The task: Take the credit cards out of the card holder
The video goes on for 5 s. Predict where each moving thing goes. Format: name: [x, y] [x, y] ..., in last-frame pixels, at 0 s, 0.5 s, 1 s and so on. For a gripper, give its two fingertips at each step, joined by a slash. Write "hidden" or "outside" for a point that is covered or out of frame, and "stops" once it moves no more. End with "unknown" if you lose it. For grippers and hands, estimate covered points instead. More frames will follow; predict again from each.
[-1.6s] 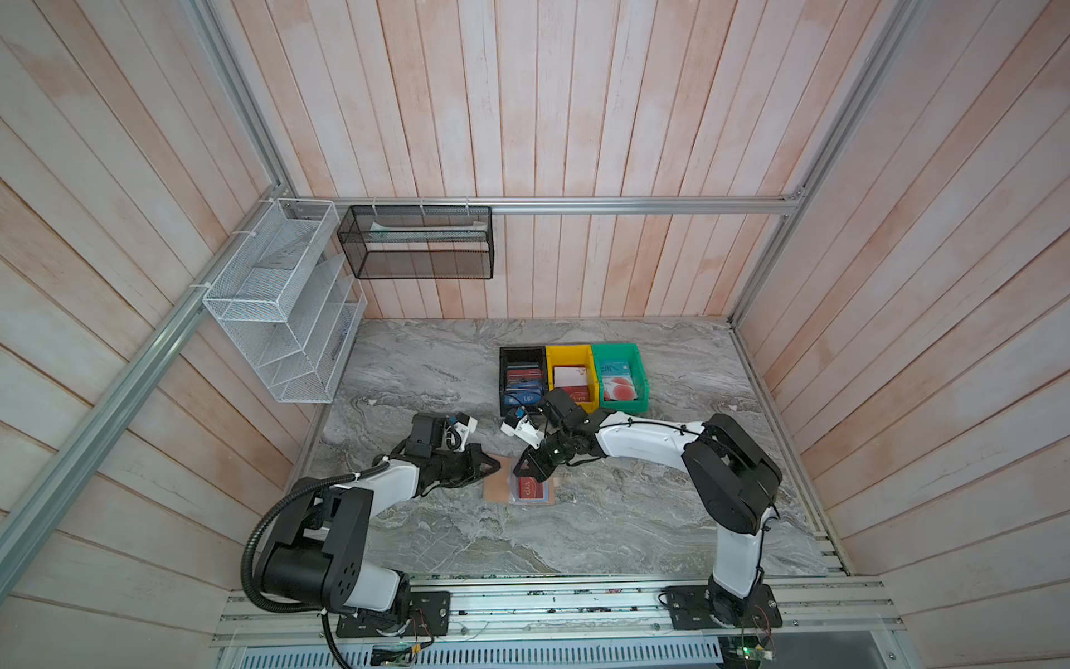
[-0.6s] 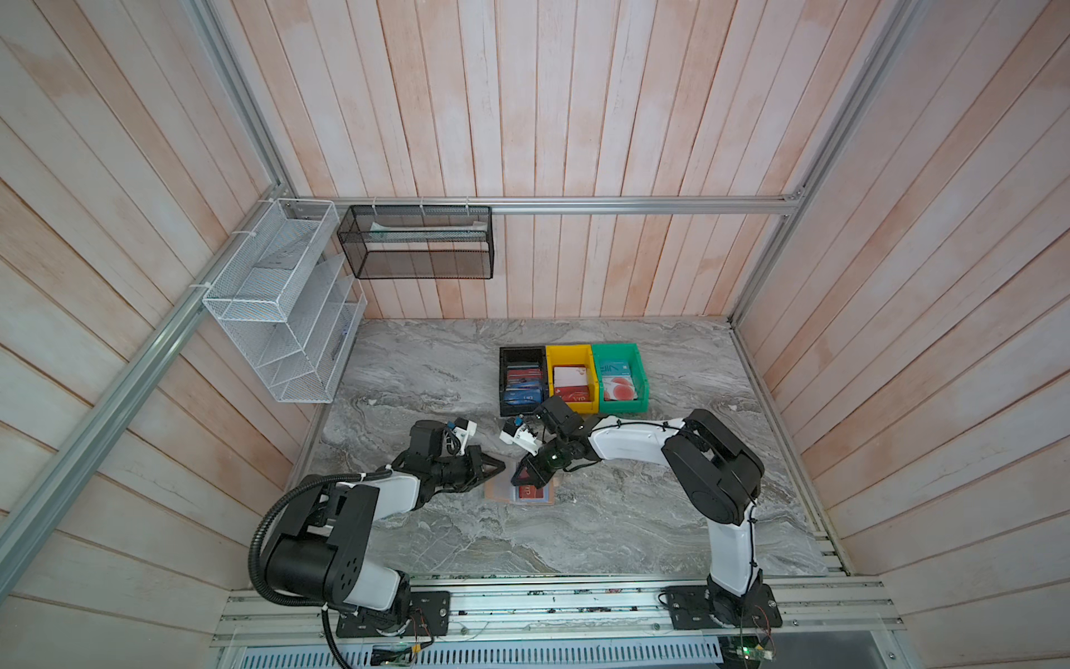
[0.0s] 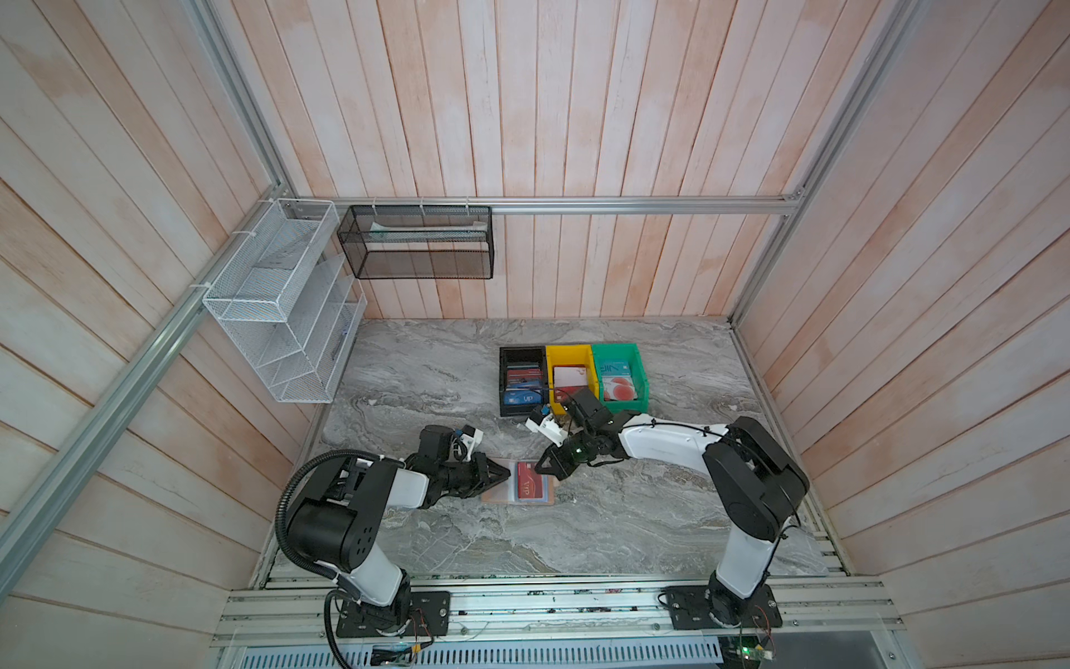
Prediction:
red credit card: [528, 480] [526, 480] [523, 480] [523, 480] [523, 480] [523, 480] [512, 478] [505, 472] [512, 455] stops
robot's left gripper: [508, 476]/[510, 474] [509, 477]/[512, 474] [511, 476]/[514, 474] [512, 475]/[513, 474] [514, 474]/[514, 474] [512, 476]/[512, 476] [501, 473]/[501, 473] [494, 464]/[494, 464] [500, 449]/[500, 449] stops

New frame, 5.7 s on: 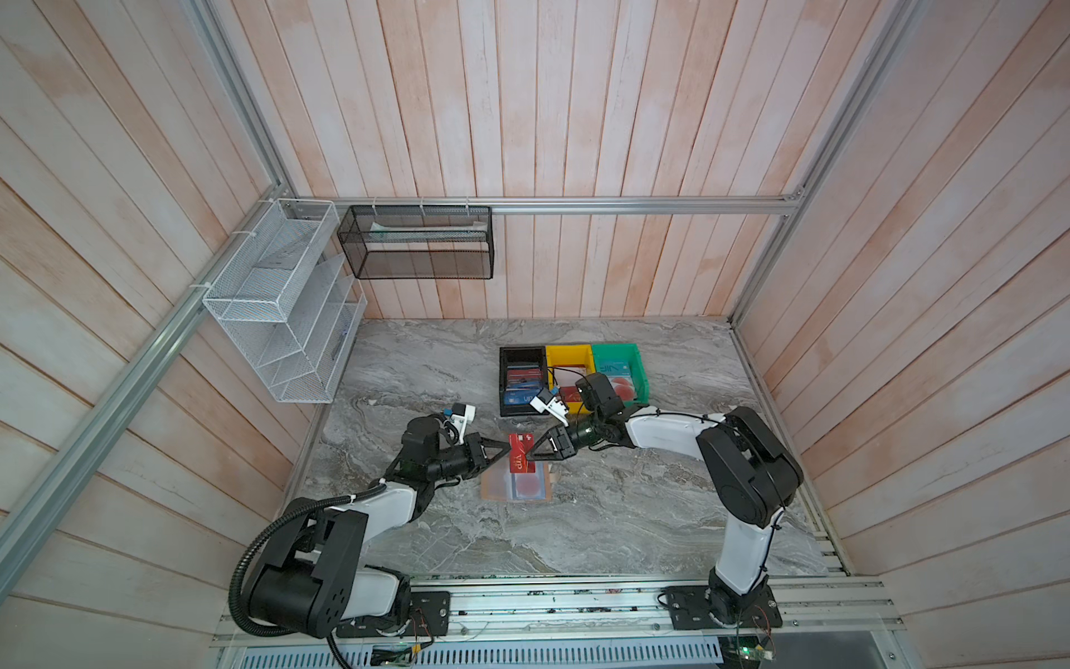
red credit card: [522, 453] [523, 451] [526, 445] [534, 433] [542, 421] [561, 386] [573, 370] [570, 382] [569, 390] stops
robot's right gripper: [526, 457]/[528, 455] [526, 456]/[527, 455] [526, 456]/[526, 456] [529, 445]/[530, 445] [535, 430]/[535, 430] [568, 383]/[568, 383] [581, 368]/[581, 368] [574, 376]/[575, 376] [572, 391]/[572, 391] stops

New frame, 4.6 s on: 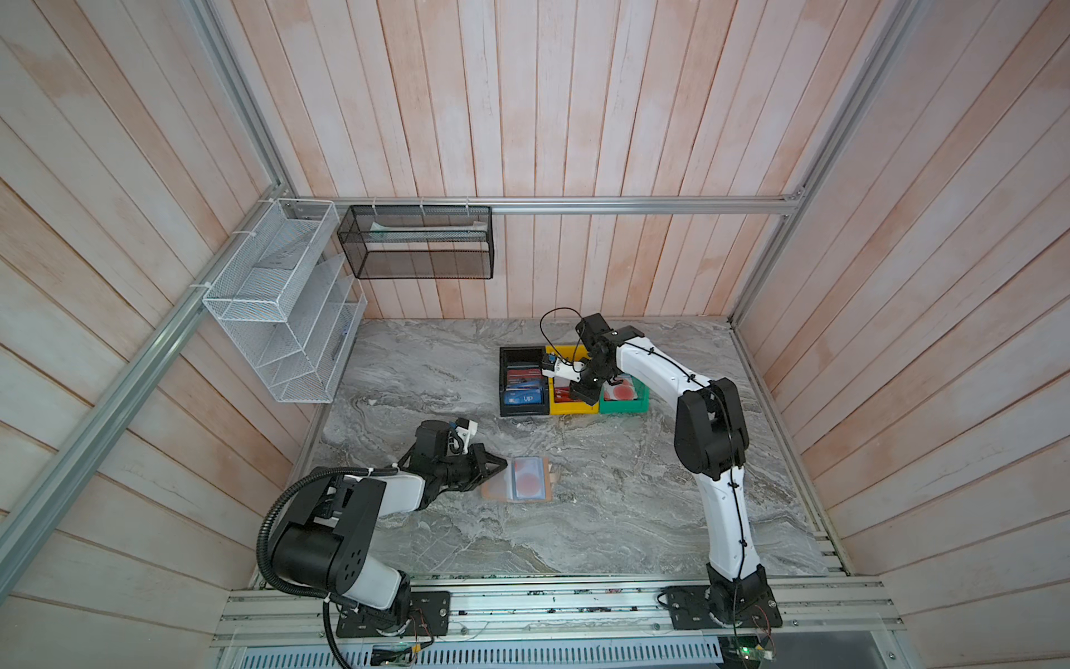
robot's left gripper: [506, 464]/[506, 464] [505, 464]/[505, 464] [503, 464]/[503, 464] [496, 473]/[496, 473] [493, 481]/[493, 481] [498, 479]/[498, 479] [500, 478]/[500, 478] [501, 477]/[501, 477] [492, 462]/[492, 462] [499, 469]/[499, 469] [507, 471]/[507, 471]
robot's right gripper: [570, 398]/[570, 398] [572, 395]/[575, 389] [569, 359]/[572, 353] [543, 459]/[544, 457] [534, 470]/[535, 469] stops

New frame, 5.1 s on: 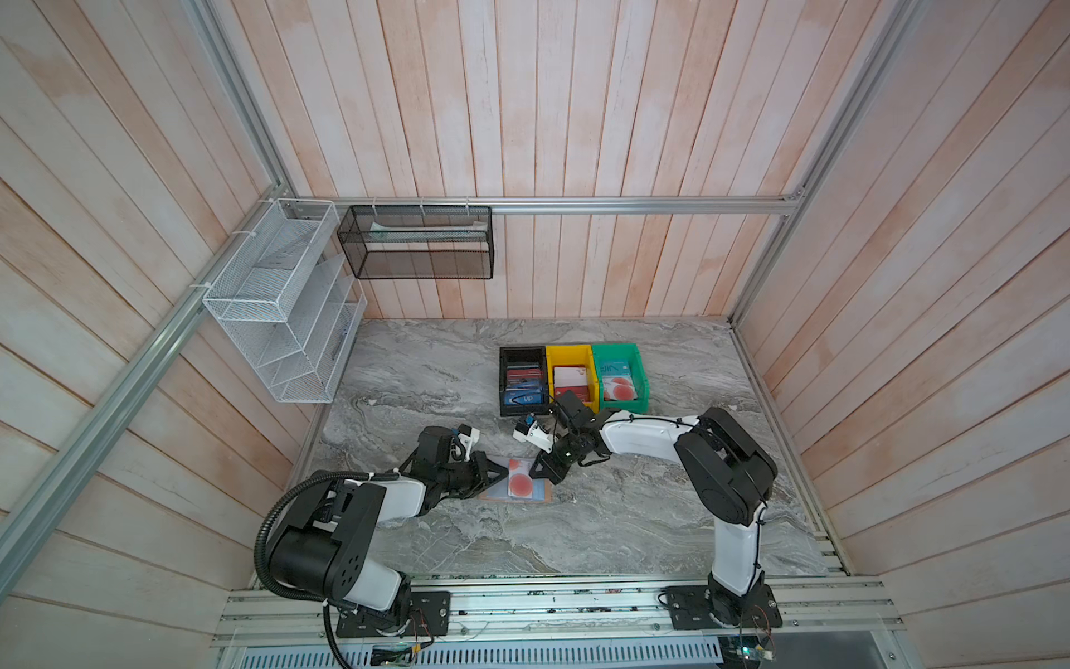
white card with red circles: [522, 478] [522, 478] [522, 478] [522, 478] [522, 478] [520, 478] [516, 478] [511, 473] [510, 455] [514, 441] [514, 439]
robot's left gripper: [507, 473]/[508, 472] [508, 477]/[511, 475] [512, 477]/[512, 477] [511, 478]/[512, 477] [511, 479]/[511, 479] [510, 479]/[510, 479] [509, 478]/[509, 478] [498, 477]/[498, 477] [495, 458]/[495, 458] [506, 442]/[506, 442] [504, 438]/[504, 438]
robot's right gripper: [531, 476]/[531, 476] [531, 476]/[531, 476] [531, 477]/[531, 476] [531, 477]/[532, 476] [532, 477]/[532, 477] [532, 477]/[532, 477] [531, 477]/[531, 477] [532, 478]/[533, 478] [534, 450]/[538, 445] [527, 446]/[530, 442] [525, 446]/[526, 444]

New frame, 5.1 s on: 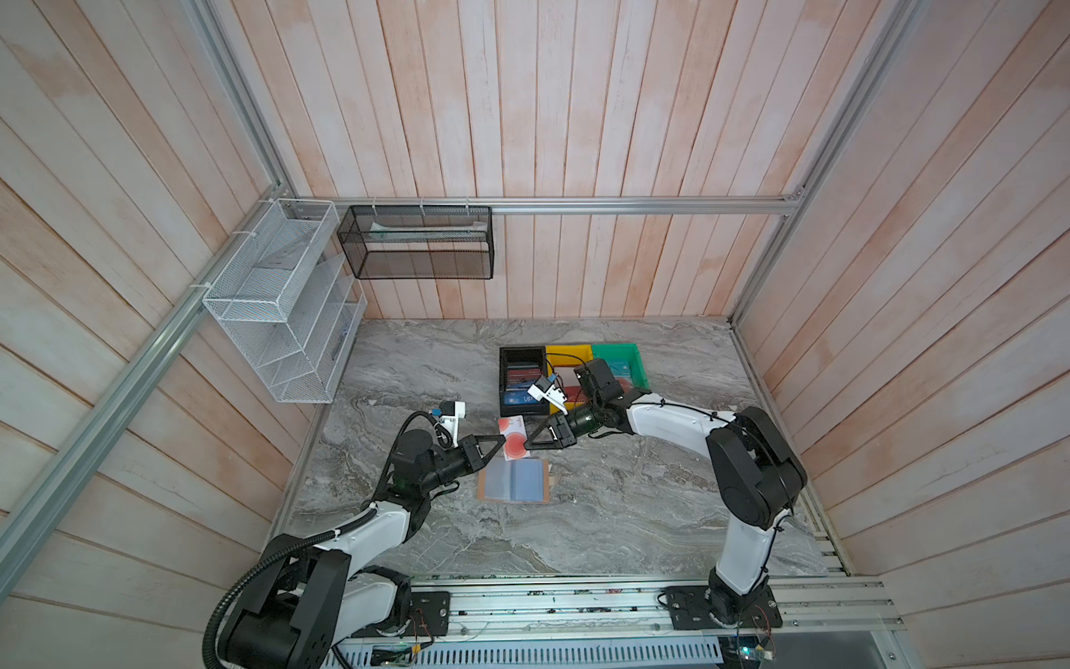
white card with red circles: [513, 438] [517, 437] [531, 428] [576, 397] [626, 362] [622, 373] [617, 385] stops
robot's right gripper: [525, 446]/[526, 444] [524, 447]/[525, 446] [530, 444]/[530, 444] [600, 386]/[600, 386] [637, 372]/[637, 372] [641, 370]/[641, 370] [635, 383]/[635, 383] [633, 393]/[633, 393] stops

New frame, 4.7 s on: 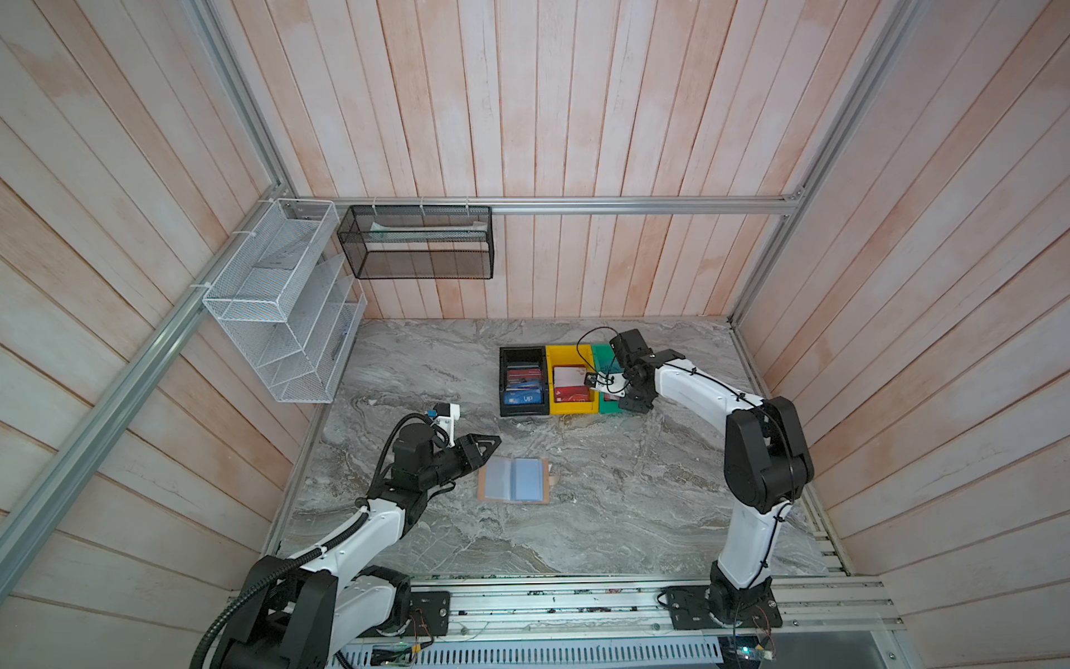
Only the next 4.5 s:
robot's left gripper: [492, 445]/[500, 440] [493, 448]/[501, 443] [494, 449]/[501, 444] [493, 450]/[500, 445] [474, 453]/[485, 447] [411, 416]/[439, 407] [378, 418]/[419, 404] [373, 417]/[414, 403] [387, 414]/[427, 407] [388, 409]/[428, 404]
robot's right gripper: [632, 396]/[632, 396] [633, 397]/[634, 393] [631, 397]/[632, 392] [630, 393]/[631, 389] [625, 393]/[630, 387] [678, 391]/[696, 388] [686, 408]/[703, 407] [689, 406]/[708, 407] stops

